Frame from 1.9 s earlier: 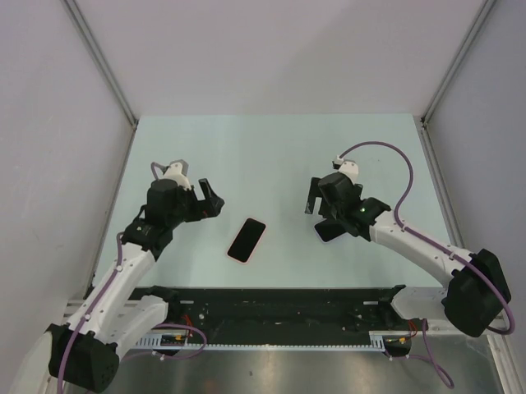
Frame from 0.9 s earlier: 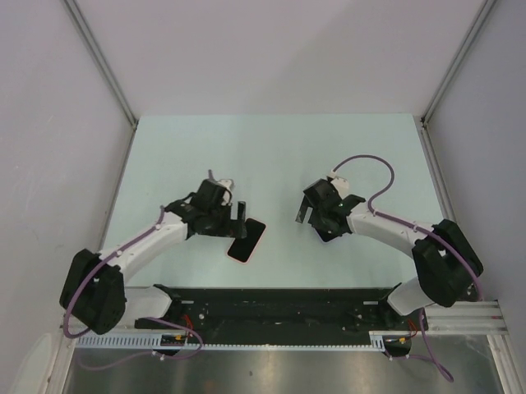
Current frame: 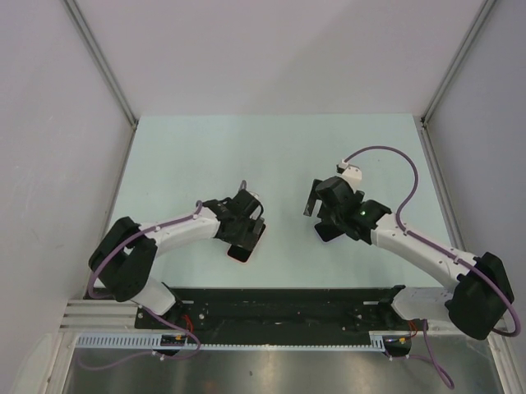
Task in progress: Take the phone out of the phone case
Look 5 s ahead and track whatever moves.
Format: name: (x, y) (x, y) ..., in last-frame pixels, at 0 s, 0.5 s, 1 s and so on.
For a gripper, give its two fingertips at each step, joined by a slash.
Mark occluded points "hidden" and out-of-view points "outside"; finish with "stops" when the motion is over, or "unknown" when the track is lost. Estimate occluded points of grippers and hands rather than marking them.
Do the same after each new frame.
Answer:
black phone: (247, 240) (247, 240) (247, 240) (248, 241) (249, 241) (249, 241) (249, 241) (251, 242) (265, 245) (266, 262) (266, 262)
pink phone case: (247, 240) (247, 240) (247, 240) (248, 241) (249, 241) (249, 241) (249, 241) (251, 242) (265, 245) (266, 262) (266, 262)
robot's left gripper: (224, 237)/(249, 246) (232, 239)/(257, 248) (231, 244)/(256, 253) (235, 240)/(258, 247) (243, 237)/(265, 243) (230, 237)/(256, 244) (234, 242)/(259, 250) (236, 245)/(257, 252) (251, 247)/(269, 254) (261, 242)/(275, 247) (251, 241)/(275, 251)
robot's right gripper: (309, 206)/(338, 213) (311, 208)/(339, 215) (311, 210)/(339, 216) (305, 216)/(331, 226) (282, 216)/(302, 227) (279, 214)/(297, 226) (289, 203)/(306, 216) (287, 205)/(305, 218) (275, 221)/(291, 236) (271, 227)/(277, 236) (303, 204)/(318, 218)

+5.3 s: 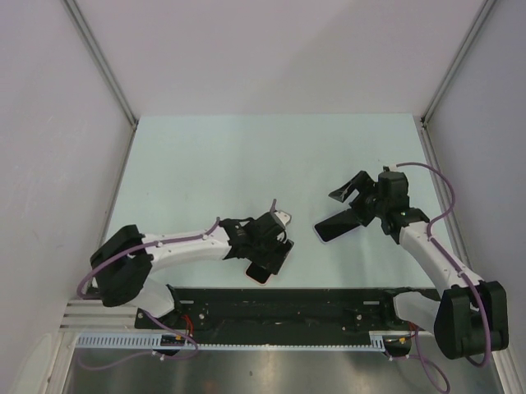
black phone: (266, 262) (266, 262) (265, 260) (262, 253) (260, 247) (263, 239) (275, 219) (277, 216) (273, 215) (270, 213) (269, 214)
pink phone case: (266, 262) (266, 262) (265, 260) (262, 253) (260, 248) (263, 240) (275, 220) (277, 216) (273, 215) (270, 213) (269, 214)
robot's left gripper: (255, 253)/(278, 267) (254, 257)/(278, 271) (256, 256)/(275, 267) (249, 247)/(268, 254) (252, 244)/(271, 251) (251, 238)/(273, 246) (250, 206)/(268, 208) (264, 215)/(274, 214) (267, 224)/(274, 223) (272, 224)/(274, 222) (272, 223)/(272, 222)
robot's right gripper: (330, 195)/(345, 211) (329, 201)/(345, 217) (324, 203)/(341, 218) (291, 224)/(308, 237) (267, 230)/(274, 239) (266, 232)/(267, 234) (288, 200)/(289, 202) (281, 209)/(282, 209) (280, 203)/(280, 204) (275, 204)/(275, 204) (290, 191)/(296, 197)

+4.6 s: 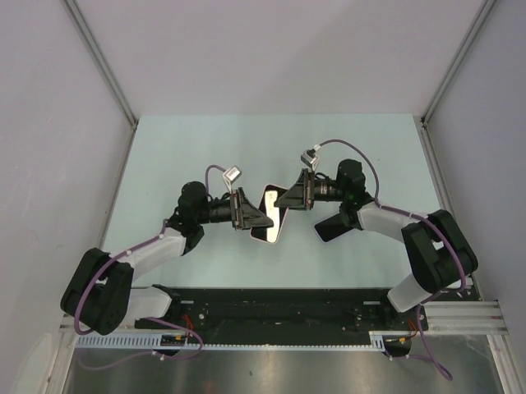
robot's right gripper: (275, 203)/(275, 204) (297, 187)/(305, 194) (289, 190)/(304, 194) (292, 198)/(310, 201) (282, 200)/(300, 200) (291, 199)/(301, 198) (291, 193)/(302, 193) (288, 195)/(298, 195) (289, 194)/(298, 194) (286, 192)/(295, 192) (285, 194)/(293, 194)

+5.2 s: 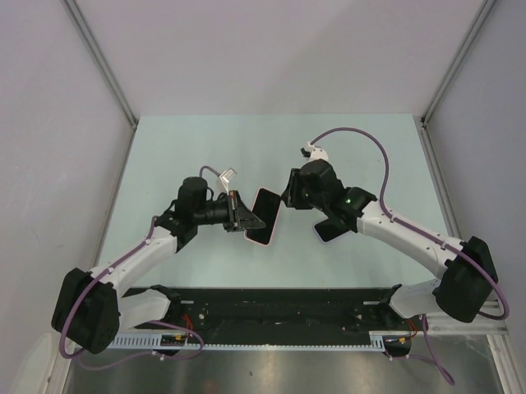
black phone: (263, 216) (262, 216) (264, 213) (266, 211) (268, 211) (268, 210) (269, 208) (268, 193) (266, 186) stops
pink phone case: (263, 216) (262, 216) (264, 213) (266, 211) (268, 211) (268, 210) (269, 208) (268, 193) (266, 186) stops
robot's left gripper: (264, 225)/(265, 224) (262, 225)/(263, 225) (262, 224)/(263, 223) (264, 219)/(265, 219) (268, 220)/(268, 221) (268, 220)/(268, 221) (268, 217)/(268, 217) (269, 203)/(269, 204) (269, 197)/(269, 197) stops
robot's right gripper: (284, 196)/(292, 196) (280, 197)/(288, 197) (283, 196)/(290, 197) (307, 197)/(315, 201) (300, 177)/(303, 181) (288, 189)/(288, 189) (289, 186)/(289, 186) (286, 168)/(286, 168) (285, 158)/(284, 158) (281, 156)/(280, 157) (280, 156)/(280, 157)

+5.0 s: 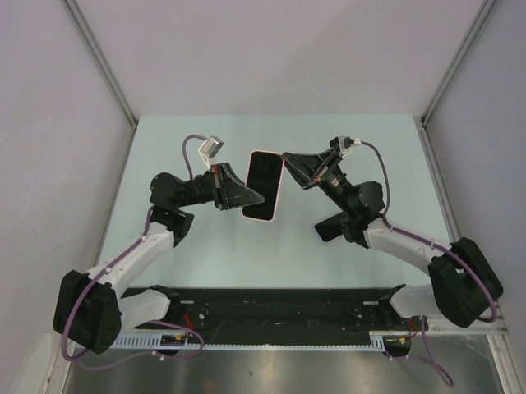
black phone: (263, 185) (260, 181) (258, 183) (256, 175) (256, 185) (256, 196) (257, 204) (271, 204) (296, 232) (291, 238) (287, 236)
pink phone case: (263, 185) (260, 181) (258, 183) (256, 175) (256, 185) (256, 196) (257, 204) (271, 205) (299, 233) (294, 239) (290, 237)
robot's left gripper: (265, 197)/(265, 198) (264, 193)/(264, 193) (263, 195)/(262, 195) (261, 189)/(260, 189) (262, 192)/(262, 192) (260, 208)/(260, 208) (259, 220)/(258, 221) (272, 195)/(273, 195) (258, 177)/(270, 178) (274, 212)/(294, 216) (275, 226)/(296, 234)
robot's right gripper: (280, 156)/(280, 157) (274, 154)/(274, 154) (274, 155)/(273, 155) (270, 144)/(270, 145) (269, 155)/(271, 156) (260, 175)/(264, 175) (260, 186)/(260, 186) (282, 185)/(283, 186) (310, 218)/(311, 219) (304, 223)/(305, 224) (299, 222)/(301, 223)

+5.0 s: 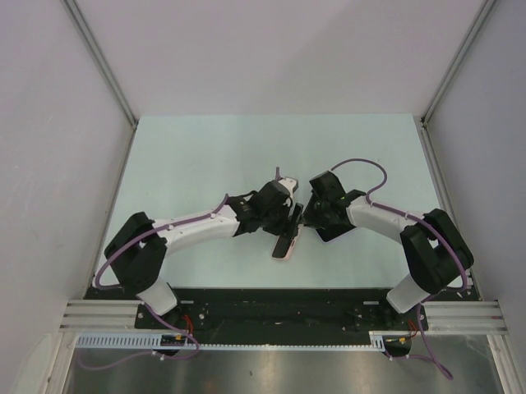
black phone: (287, 236) (285, 235) (284, 232) (270, 216) (241, 187) (206, 182) (210, 180) (213, 178) hidden hidden hidden
pink phone case: (289, 237) (288, 237) (291, 234) (291, 229) (305, 208) (362, 186) stops
phone in lavender case: (338, 226) (338, 226) (338, 226) (338, 226) (338, 226) (338, 226) (338, 226) (337, 226) (325, 214) (323, 211) (323, 206)
robot's left gripper: (276, 225)/(296, 233) (276, 222)/(295, 229) (277, 222)/(291, 230) (283, 222)/(283, 222) (242, 179)/(242, 179) (204, 175)/(204, 175) (200, 168)/(219, 168) (202, 171)/(224, 169) (211, 191)/(232, 189) (230, 200)/(250, 202) (235, 205)/(255, 208)
robot's right gripper: (299, 222)/(301, 223) (299, 222)/(300, 223) (300, 221)/(301, 222) (302, 218)/(304, 219) (322, 196)/(323, 197) (383, 178)/(386, 186) (374, 176)/(390, 194) (331, 217)/(348, 234) (314, 208)/(335, 221) (316, 205)/(340, 217) (317, 200)/(341, 209)

